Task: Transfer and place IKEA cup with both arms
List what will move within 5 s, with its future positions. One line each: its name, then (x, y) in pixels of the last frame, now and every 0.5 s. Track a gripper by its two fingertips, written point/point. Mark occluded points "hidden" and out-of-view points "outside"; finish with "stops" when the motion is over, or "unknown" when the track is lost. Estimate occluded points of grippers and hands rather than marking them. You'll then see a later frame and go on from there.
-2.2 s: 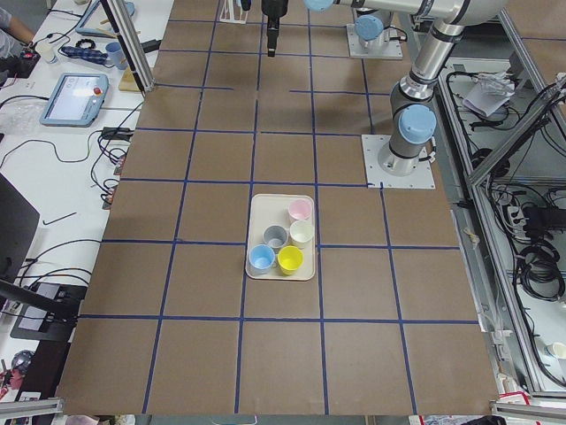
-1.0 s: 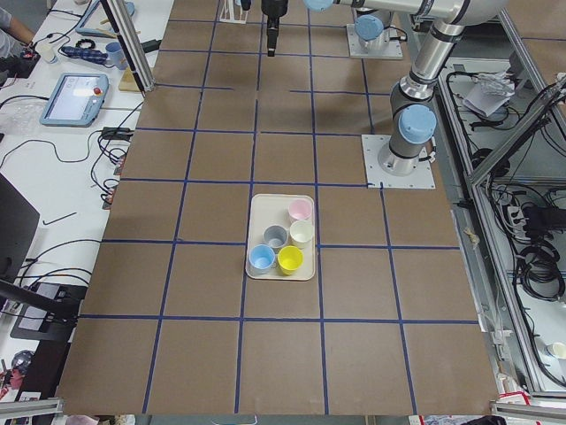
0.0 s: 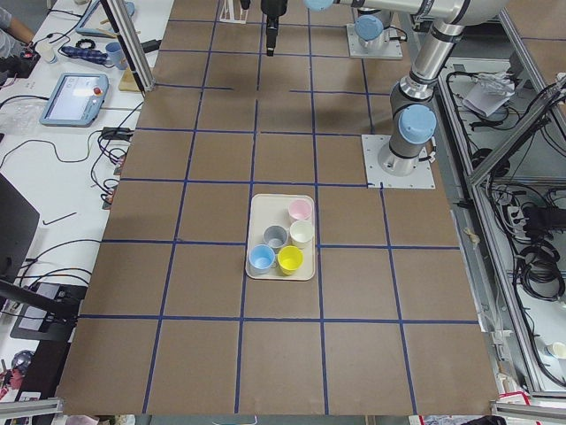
robot's left gripper: (270, 56)/(271, 38) (268, 53)/(269, 36) (266, 41)/(267, 20) (276, 28)/outside (282, 4)/outside outside outside outside outside outside outside

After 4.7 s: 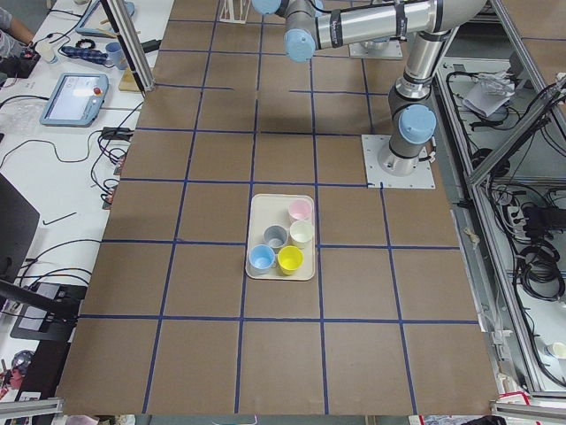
light blue cup: hidden hidden hidden hidden hidden hidden hidden (247, 39) (253, 85) (259, 132) (258, 179)
robot's left gripper: outside outside outside outside outside outside outside (245, 37)/(245, 36) (257, 93)/(257, 93) (263, 152)/(263, 151) (260, 189)/(260, 189)

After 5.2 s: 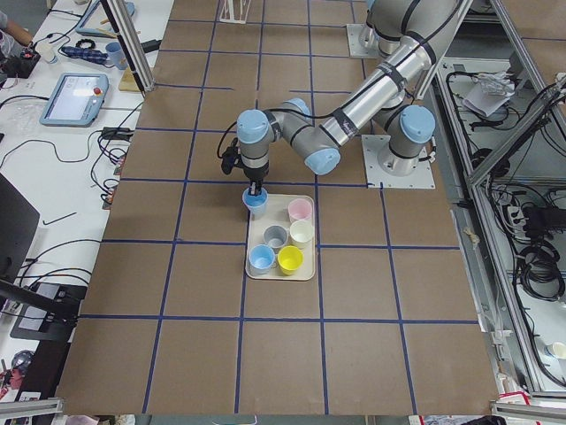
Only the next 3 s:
robot's left gripper: (258, 197)/(259, 197) (261, 206)/(262, 202) (260, 197)/(264, 176) (249, 134)/(254, 112) (263, 78)/(263, 61) (268, 69)/(268, 51) (269, 67)/(269, 50)

